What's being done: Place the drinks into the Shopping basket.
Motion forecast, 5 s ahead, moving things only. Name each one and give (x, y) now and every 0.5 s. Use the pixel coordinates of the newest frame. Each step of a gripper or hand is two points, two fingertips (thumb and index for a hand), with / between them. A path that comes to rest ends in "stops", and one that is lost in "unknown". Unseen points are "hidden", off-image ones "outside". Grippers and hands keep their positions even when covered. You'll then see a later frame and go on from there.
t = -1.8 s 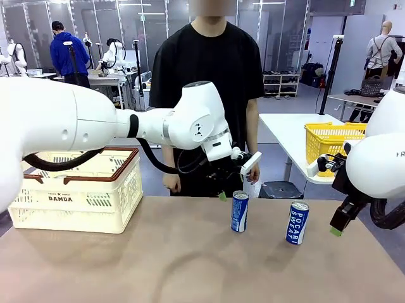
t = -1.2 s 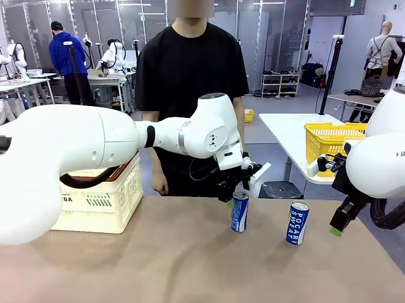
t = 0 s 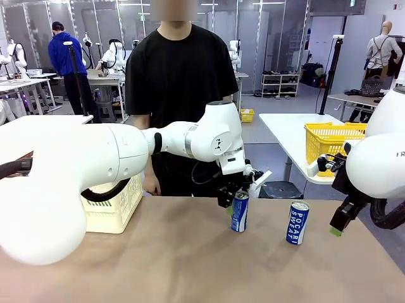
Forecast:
blue Pocari Sweat can: (239, 211) (239, 211) (239, 211) (239, 211) (238, 211) (234, 206) (216, 173) (186, 129) (148, 107) (120, 124) (95, 149)
robot's left gripper: (232, 210)/(247, 195) (232, 211)/(246, 196) (234, 211)/(246, 198) (238, 211)/(247, 202) (240, 208)/(242, 205) (233, 207)/(242, 199) (217, 173)/(227, 165) (185, 128)/(194, 120) (151, 104)/(160, 96) (99, 121)/(107, 110) (69, 174)/(75, 159)

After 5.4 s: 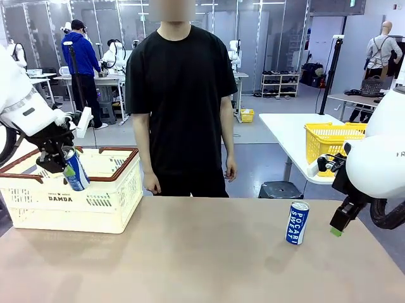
blue Pocari Sweat can: (75, 169) (76, 160) (77, 151) (78, 152) (84, 159) (87, 171) (81, 179) (79, 184) (81, 190) hidden hidden
robot's left gripper: (71, 173)/(76, 157) (72, 175)/(77, 159) (72, 152)/(79, 140) (75, 150)/(83, 141) (82, 156)/(89, 147) (86, 171)/(94, 163) (77, 178)/(85, 171) (75, 184)/(82, 176) (75, 190)/(83, 183) (78, 193)/(84, 185) (78, 195)/(87, 185)

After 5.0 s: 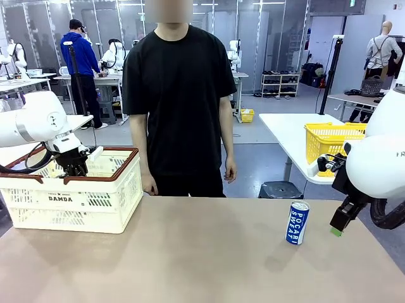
robot's left gripper: (78, 195)/(87, 185) (76, 193)/(87, 180) (75, 192)/(86, 179) (75, 192)/(86, 179) (75, 185)/(86, 171) (69, 173)/(81, 159) (61, 156)/(75, 139) (44, 191)/(65, 170) (33, 223)/(57, 200) stops

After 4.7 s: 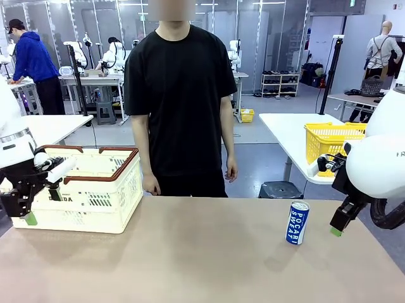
robot's right gripper: (350, 219)/(336, 234) (340, 210)/(328, 225) (318, 183)/(308, 198) (309, 179)/(300, 192) (308, 183)/(299, 196) (306, 190)/(296, 204) (303, 202)/(292, 215) (303, 210)/(292, 222) (300, 213)/(293, 222) (297, 218)/(296, 219) (298, 210)/(292, 218)

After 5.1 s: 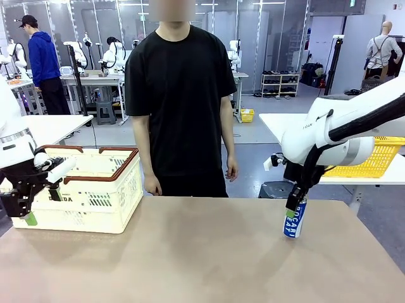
blue Pocari Sweat can: (295, 217) (265, 206) (244, 211) (223, 216) (206, 220) (204, 221) stops
hand on the left: (161, 193)/(157, 195) (161, 193)/(157, 195) (160, 192)/(156, 195) (158, 192)/(155, 194) (158, 191)/(154, 194) (159, 192)/(155, 194) (159, 192)/(156, 194) (163, 192)/(159, 194) (168, 191)/(165, 193) (177, 190)/(173, 193) (185, 190)/(180, 192)
robot's right gripper: (296, 207)/(289, 215) (267, 196)/(262, 206) (238, 197)/(234, 208) (218, 205)/(215, 218) (203, 209)/(200, 221) (199, 213)/(197, 225) (201, 207)/(198, 226) (203, 203)/(201, 223) (217, 200)/(215, 219) (258, 199)/(259, 218) (317, 206)/(320, 227)

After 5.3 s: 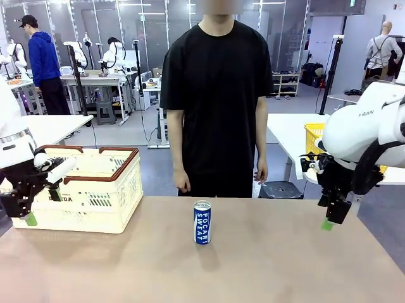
hand on the left: (189, 189)/(185, 192) (197, 191)/(192, 193) (201, 191)/(196, 194) (202, 191)/(197, 193) (203, 191)/(199, 193) (205, 191)/(200, 193) (205, 191)/(201, 193) outside outside outside outside
hand on the right: (256, 179)/(259, 184) (266, 182)/(269, 187) (271, 184)/(274, 189) (272, 185)/(275, 190) stops
robot's left gripper: (34, 224)/(58, 201) (35, 224)/(59, 201) (94, 218)/(121, 195) (162, 198)/(183, 180) (184, 207)/(205, 191) (190, 212)/(211, 197) (192, 212)/(212, 197) (192, 215)/(212, 201) (196, 221)/(213, 208) (202, 222)/(210, 217) (200, 225)/(212, 216)

